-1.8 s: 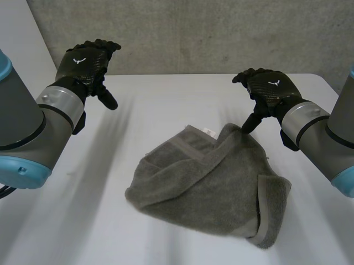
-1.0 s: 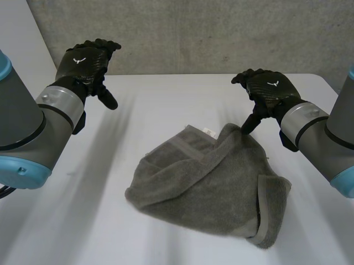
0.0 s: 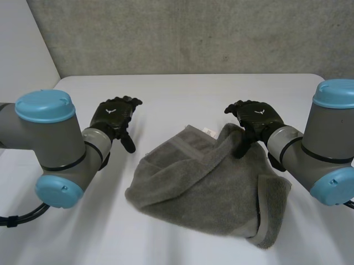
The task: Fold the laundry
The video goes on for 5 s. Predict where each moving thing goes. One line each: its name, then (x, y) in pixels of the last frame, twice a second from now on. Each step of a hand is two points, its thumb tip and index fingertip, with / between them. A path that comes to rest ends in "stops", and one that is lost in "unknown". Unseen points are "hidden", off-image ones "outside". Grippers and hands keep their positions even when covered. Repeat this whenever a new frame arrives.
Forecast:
gray towel: (213, 185) (213, 185) (213, 185) (213, 185) (213, 185) (213, 185) (213, 185) (213, 185) (199, 131) (178, 125) (173, 163)
left robot hand: (132, 150)/(140, 103) (129, 129)/(137, 76) (123, 119)/(129, 63) (116, 108)/(122, 50) (114, 105)/(119, 45) (114, 105)/(119, 46) (115, 107)/(121, 48) (157, 164)/(178, 113) (153, 117)/(168, 87) (146, 131)/(154, 112) (151, 165)/(163, 129)
right robot hand: (237, 155)/(226, 112) (242, 141)/(231, 94) (245, 132)/(235, 84) (249, 124)/(239, 73) (251, 120)/(241, 69) (250, 121)/(241, 69) (250, 122)/(241, 70) (244, 156)/(235, 116) (233, 94)/(226, 66) (219, 103)/(209, 83) (226, 162)/(213, 132)

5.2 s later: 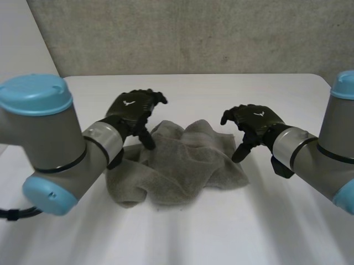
gray towel: (175, 165) (175, 165) (166, 150) (168, 129) (184, 149) (181, 156) (181, 156) (181, 156) (181, 55) (190, 144) (182, 151)
left robot hand: (152, 147)/(165, 102) (161, 152)/(175, 136) (149, 106)/(158, 90) (146, 90)/(153, 70) (138, 192)/(149, 170) (141, 153)/(160, 107) (131, 198)/(150, 166) (147, 206)/(160, 188) (115, 23)/(122, 9) (121, 184)/(127, 163) (128, 187)/(145, 138)
right robot hand: (235, 160)/(223, 123) (245, 177)/(232, 139) (233, 160)/(224, 125) (225, 116)/(218, 99) (223, 171)/(207, 155) (232, 176)/(217, 157) (236, 170)/(222, 152) (235, 168)/(221, 151) (251, 33)/(242, 12) (234, 176)/(220, 160) (237, 168)/(223, 151)

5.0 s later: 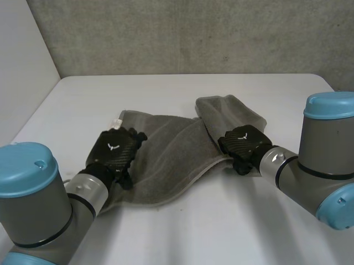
gray towel: (182, 151) (182, 151) (192, 142) (179, 133) (165, 127) (169, 132) (196, 147) (183, 103) (169, 72) (192, 138) (195, 142)
left robot hand: (128, 187)/(145, 138) (124, 215)/(141, 169) (122, 165)/(130, 144) (125, 109)/(135, 92) (127, 67)/(139, 50) (117, 88)/(126, 72) (112, 141)/(120, 128) (103, 97)/(109, 83) (98, 67)/(104, 50) (114, 172)/(124, 153) (109, 172)/(119, 156)
right robot hand: (237, 168)/(223, 151) (236, 167)/(224, 151) (237, 174)/(226, 146) (230, 188)/(224, 150) (230, 193)/(229, 152) (260, 156)/(260, 141) (294, 129)/(283, 115) (294, 90)/(281, 72) (281, 79)/(270, 61) (265, 174)/(255, 160) (286, 170)/(276, 157)

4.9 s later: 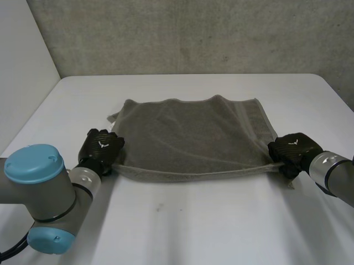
gray towel: (194, 139) (201, 156) (204, 128) (196, 86) (190, 112) (189, 123) (188, 134) (187, 141) (187, 141) (188, 141) (185, 144)
left robot hand: (110, 171)/(119, 156) (109, 173)/(118, 158) (105, 114)/(113, 99) (104, 64)/(112, 48) (110, 122)/(119, 104) (110, 121)/(118, 99) (110, 120)/(118, 94) (107, 125)/(116, 87) (103, 143)/(114, 90) (104, 147)/(115, 94) (104, 147)/(115, 93)
right robot hand: (283, 171)/(273, 158) (302, 169)/(286, 155) (311, 113)/(297, 97) (293, 67)/(284, 49) (268, 123)/(256, 103) (263, 123)/(251, 99) (259, 123)/(245, 95) (266, 126)/(252, 92) (284, 157)/(274, 133) (279, 155)/(271, 139) (235, 158)/(218, 135)

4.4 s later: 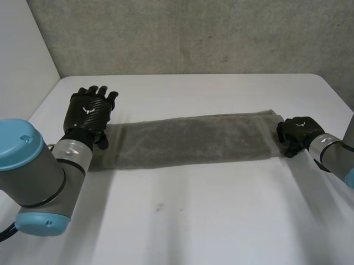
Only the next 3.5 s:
gray towel: (188, 141) (186, 144) (183, 146) (182, 148) (182, 148) (183, 150) (185, 154) (186, 157)
left robot hand: (104, 147)/(115, 94) (104, 147)/(115, 93) (104, 147)/(115, 93) (110, 148)/(122, 95) (145, 156)/(158, 108) (159, 152)/(170, 102) (157, 139)/(165, 85) (157, 129)/(162, 71)
right robot hand: (288, 154)/(281, 140) (243, 157)/(229, 136) (199, 160)/(176, 131) (173, 163)/(147, 131) (219, 166)/(207, 145) (231, 161)/(223, 137) (221, 151)/(209, 114) (212, 144)/(197, 95)

